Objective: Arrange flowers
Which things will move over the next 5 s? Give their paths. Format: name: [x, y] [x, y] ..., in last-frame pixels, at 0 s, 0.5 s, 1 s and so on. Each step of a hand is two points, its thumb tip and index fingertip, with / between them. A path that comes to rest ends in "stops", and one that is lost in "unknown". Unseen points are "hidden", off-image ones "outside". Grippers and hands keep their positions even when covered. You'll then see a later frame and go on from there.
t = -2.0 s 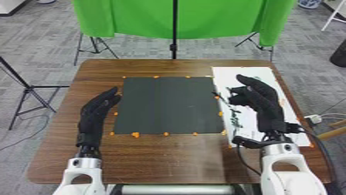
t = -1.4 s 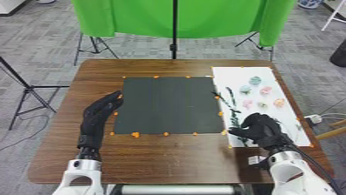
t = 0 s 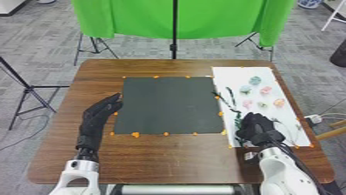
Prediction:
leafy green sprig: [239, 127] [239, 128] [240, 128] [239, 128] [239, 128] [232, 121] [194, 108] [142, 123] [138, 124] stops
left robot hand: [122, 104]/[119, 94] [119, 104]/[117, 94] [117, 103]/[115, 93] [118, 104]/[115, 94] [118, 104]/[115, 94] [113, 101]/[110, 91] [99, 98]/[95, 89] [93, 100]/[88, 92] [95, 99]/[90, 91] [96, 100]/[92, 92] [98, 100]/[95, 92]
right robot hand: [237, 133]/[241, 127] [236, 128]/[245, 121] [236, 122]/[249, 115] [234, 129]/[245, 123] [235, 128]/[240, 121] [229, 119]/[234, 113] [193, 103]/[199, 97] [149, 101]/[156, 96] [143, 111]/[149, 106] [152, 116]/[156, 111] [150, 111]/[155, 106]

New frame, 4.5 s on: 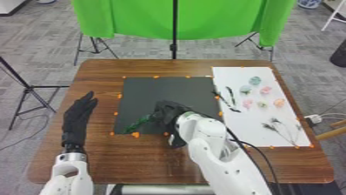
right robot hand: [152, 116]/[156, 111] [150, 111]/[155, 106] [148, 109]/[151, 104] [134, 115]/[132, 107] [129, 124]/[129, 115] [125, 133]/[125, 124] [150, 116]/[153, 107] [184, 92]/[188, 83] [222, 88]/[231, 79] [267, 115]/[285, 107] [283, 129]/[294, 122]

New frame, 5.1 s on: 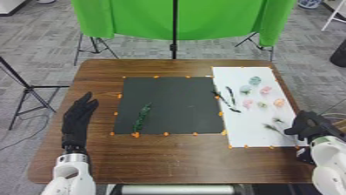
thin branching stem with olive tufts: [284, 131] [265, 114] [212, 98] [172, 108] [164, 117] [163, 120] stops
right robot hand: [284, 132]/[294, 124] [268, 113]/[275, 107] [215, 98]/[222, 93] [174, 109]/[180, 104] [163, 115]/[171, 109] [159, 113]/[168, 108] [169, 116]/[178, 111] [174, 119]/[183, 114] [167, 121]/[177, 116] [175, 116]/[185, 110] [224, 82]/[243, 72]

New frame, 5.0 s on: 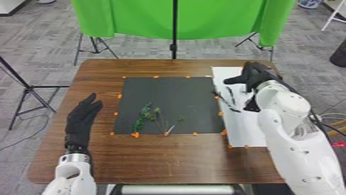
forked dark green sprig: [228, 100] [228, 100] [228, 100] [228, 100] [217, 94] [200, 111] [195, 117] stops
right robot hand: [224, 82]/[243, 72] [219, 95]/[236, 86] [219, 99]/[227, 91] [222, 100]/[226, 93] [211, 93]/[215, 88] [197, 111]/[199, 103] [193, 117]/[197, 109] [189, 116]/[199, 106] [219, 92]/[232, 83] [234, 94]/[244, 87] [244, 105]/[249, 98]

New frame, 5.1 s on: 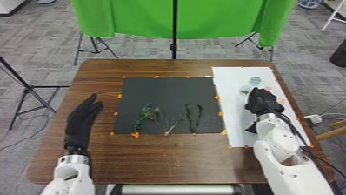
pink flower head: [249, 103] [210, 79] [130, 93] [128, 112] [131, 112] stops
small cream flower head: hidden hidden [263, 105] [263, 105] [263, 105] [263, 105] [263, 105] [257, 102] [229, 89] [202, 76] [170, 71]
left robot hand: [102, 103]/[96, 94] [90, 105]/[82, 96] [96, 102]/[89, 94] [101, 99]/[94, 90] [101, 99]/[93, 91] stops
right robot hand: [245, 107]/[250, 100] [209, 78]/[212, 73] [128, 91]/[126, 83] [124, 111]/[122, 102] [130, 93]/[130, 83] [157, 81]/[161, 70] [247, 93]/[256, 84] [249, 101]/[257, 93] [223, 89]/[230, 82] [198, 78]/[202, 70] [169, 74]/[170, 66]

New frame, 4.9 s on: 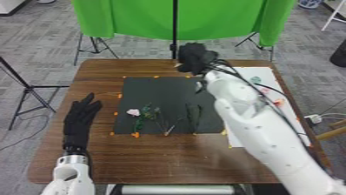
small cream flower head: [180, 66] [147, 86] [142, 95] [143, 98] [142, 101] stops
right robot hand: [178, 69]/[180, 61] [147, 90]/[146, 82] [141, 97]/[141, 89] [143, 99]/[142, 89] [162, 84]/[164, 70] [226, 67]/[237, 53] [277, 89]/[292, 80] [275, 101]/[283, 94] [259, 88]/[264, 82] [215, 88]/[217, 81] [160, 107]/[158, 99]

